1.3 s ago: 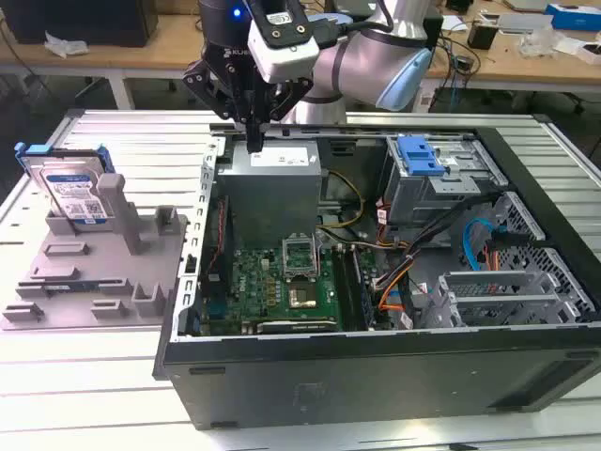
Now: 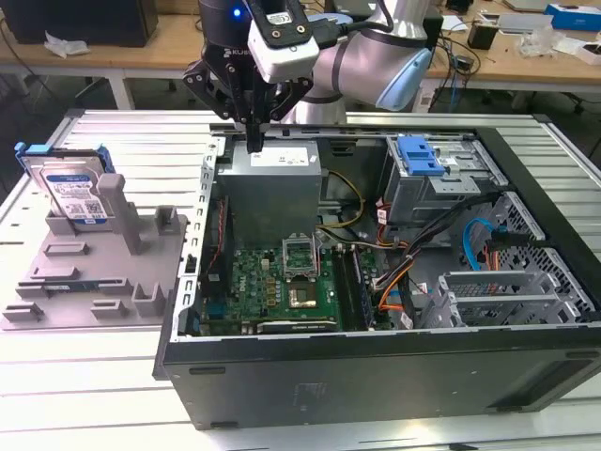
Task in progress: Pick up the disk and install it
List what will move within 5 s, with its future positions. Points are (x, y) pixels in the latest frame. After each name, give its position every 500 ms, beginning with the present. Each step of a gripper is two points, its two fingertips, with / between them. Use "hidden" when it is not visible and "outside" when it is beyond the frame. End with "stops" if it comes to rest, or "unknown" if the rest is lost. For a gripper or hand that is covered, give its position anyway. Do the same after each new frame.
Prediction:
gripper: (251, 152)/(251, 152) (236, 148)/(236, 148) (208, 144)/(207, 144) (192, 142)/(192, 142) (177, 140)/(176, 140) (155, 138)/(154, 138) (136, 135)/(136, 135) (120, 133)/(119, 133) (103, 131)/(102, 131) (85, 128)/(85, 128) (73, 126)/(72, 126)

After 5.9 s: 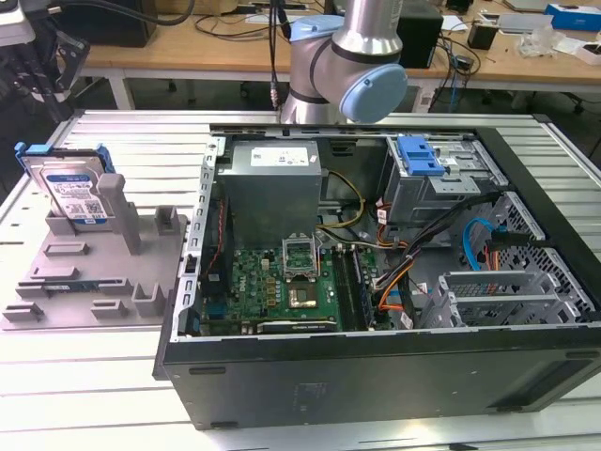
gripper: (60, 123)/(60, 123) (60, 123)/(60, 123) (60, 123)/(60, 123) (60, 123)/(59, 123) (58, 124)/(58, 124) (54, 124)/(54, 124) (52, 126)/(51, 126) (51, 127)/(50, 128) (50, 128)/(50, 128) (52, 129)/(46, 131) (61, 125)/(36, 135)

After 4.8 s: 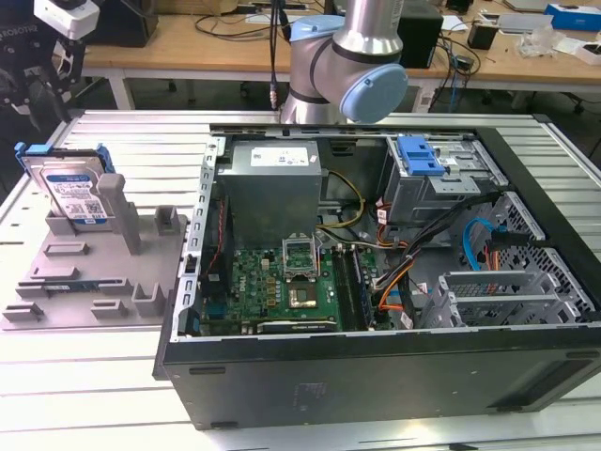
gripper: (57, 127)/(41, 133) (63, 125)/(34, 137) (61, 125)/(35, 139) (60, 125)/(36, 141) (58, 126)/(38, 142) (58, 126)/(38, 142) (59, 126)/(41, 142) (62, 126)/(45, 142) (63, 125)/(48, 141) (60, 124)/(45, 140) (42, 126)/(27, 142)

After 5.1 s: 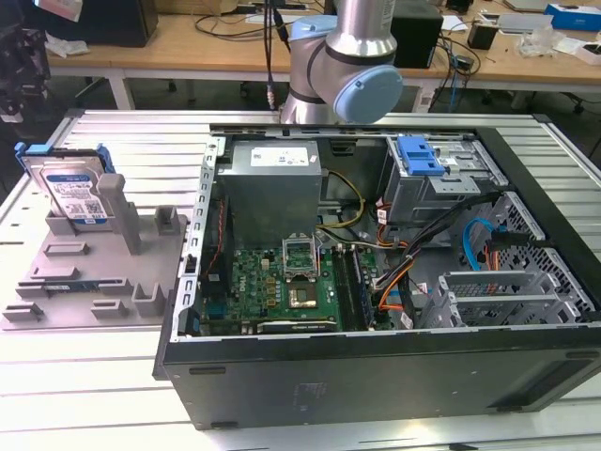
gripper: (41, 127)/(26, 143) (41, 127)/(26, 143) (40, 127)/(26, 143) (41, 128)/(26, 144) (41, 130)/(27, 146) (41, 132)/(27, 148) (41, 134)/(27, 151) (42, 135)/(27, 151) (42, 136)/(28, 152) (43, 138)/(29, 155) (45, 142)/(31, 158)

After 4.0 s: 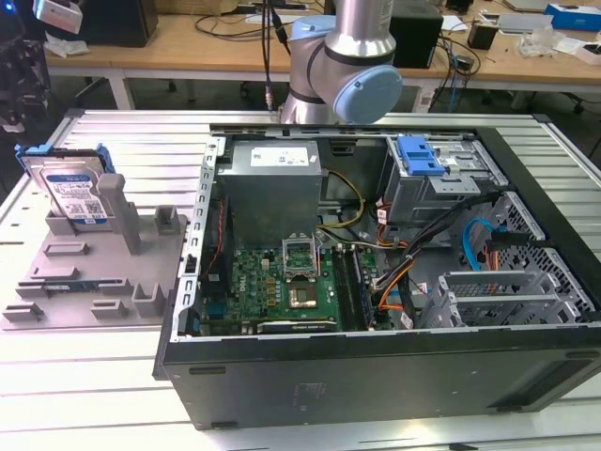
gripper: (42, 136)/(28, 152) (43, 138)/(29, 155) (45, 142)/(31, 158) (46, 144)/(33, 161) (47, 148)/(33, 165) (47, 150)/(33, 167) (47, 153)/(35, 170) (48, 155)/(36, 172) (49, 156)/(37, 173) stops

